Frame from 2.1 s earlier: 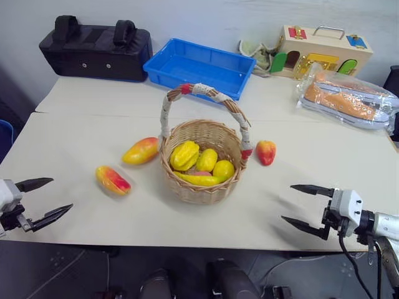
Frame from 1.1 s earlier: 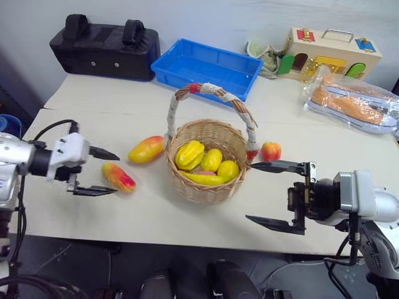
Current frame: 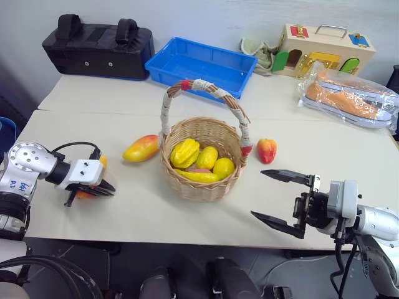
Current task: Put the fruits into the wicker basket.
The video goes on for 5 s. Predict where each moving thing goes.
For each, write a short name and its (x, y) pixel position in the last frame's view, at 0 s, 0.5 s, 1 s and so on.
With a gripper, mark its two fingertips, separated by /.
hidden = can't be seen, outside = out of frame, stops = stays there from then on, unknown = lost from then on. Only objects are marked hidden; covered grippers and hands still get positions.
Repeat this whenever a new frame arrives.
long red-yellow papaya: (91, 178) (96, 184) (98, 181) (102, 178) (111, 173) (161, 145) (213, 158) (213, 159) (212, 160) (211, 161) (208, 160)
left gripper: (116, 191)/(114, 195) (91, 131)/(97, 142) (58, 155)/(73, 167) (71, 174)/(84, 183) (113, 177)/(117, 185) (156, 144)/(162, 164) (205, 147)/(213, 169) (173, 139)/(182, 160) (140, 131)/(151, 151) (119, 128)/(130, 146) (144, 139)/(151, 156)
right gripper: (260, 171)/(250, 211) (259, 174)/(250, 213) (253, 165)/(243, 206) (249, 160)/(238, 201) (255, 159)/(241, 196) (281, 159)/(259, 189) (282, 163)/(259, 192) (279, 163)/(257, 194) (276, 164)/(254, 197) (273, 162)/(251, 197) (267, 153)/(244, 189)

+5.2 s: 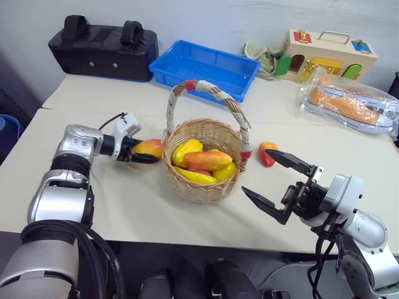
yellow-orange mango: (148, 149) (175, 139) (205, 138) (214, 141) (215, 140) (212, 140) (209, 140) (210, 140) (209, 139) (205, 139) (205, 139)
small red-yellow peach: (268, 154) (268, 154) (271, 154) (273, 155) (270, 154) (268, 153) (265, 152) (274, 156) (252, 177) (214, 169) (193, 156)
left gripper: (153, 144)/(160, 160) (177, 128)/(184, 153) (206, 123)/(215, 154) (195, 133)/(202, 163) (150, 140)/(158, 170) (133, 143)/(142, 174) (141, 145)/(151, 178) (141, 143)/(151, 176) (142, 141)/(151, 172) (140, 144)/(148, 173) (138, 145)/(147, 174)
right gripper: (264, 149)/(241, 186) (267, 151)/(245, 186) (269, 152)/(247, 188) (275, 156)/(252, 189) (312, 165)/(284, 187) (302, 160)/(282, 166) (266, 149)/(256, 148) (276, 148)/(260, 156) (253, 165)/(236, 184) (215, 155)/(198, 178) (202, 139)/(187, 166)

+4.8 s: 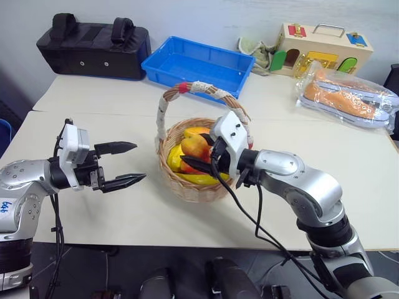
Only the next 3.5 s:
long red-yellow papaya: (202, 162) (206, 161) (206, 159) (206, 159) (207, 160) (229, 160) (305, 148) (332, 148)
yellow-orange mango: (204, 139) (207, 139) (205, 138) (205, 138) (207, 139) (230, 139) (317, 133) (350, 140)
small red-yellow peach: (196, 149) (188, 166) (186, 165) (186, 165) (187, 166) (207, 163) (279, 135) (310, 128)
wicker basket: (200, 151) (204, 152) (202, 151) (202, 151) (204, 152) (227, 151) (308, 135) (334, 136)
left gripper: (137, 146)/(147, 175) (138, 143)/(147, 173) (132, 143)/(141, 171) (132, 141)/(141, 169) (135, 141)/(145, 170) (144, 142)/(152, 171) (158, 135)/(164, 163) (163, 134)/(168, 162)
right gripper: (198, 135)/(180, 156) (206, 145)/(199, 179) (294, 163)/(279, 190) (272, 131)/(262, 163) (231, 133)/(229, 158) (254, 142)/(252, 148) (335, 136)/(330, 139) (360, 140)/(355, 139)

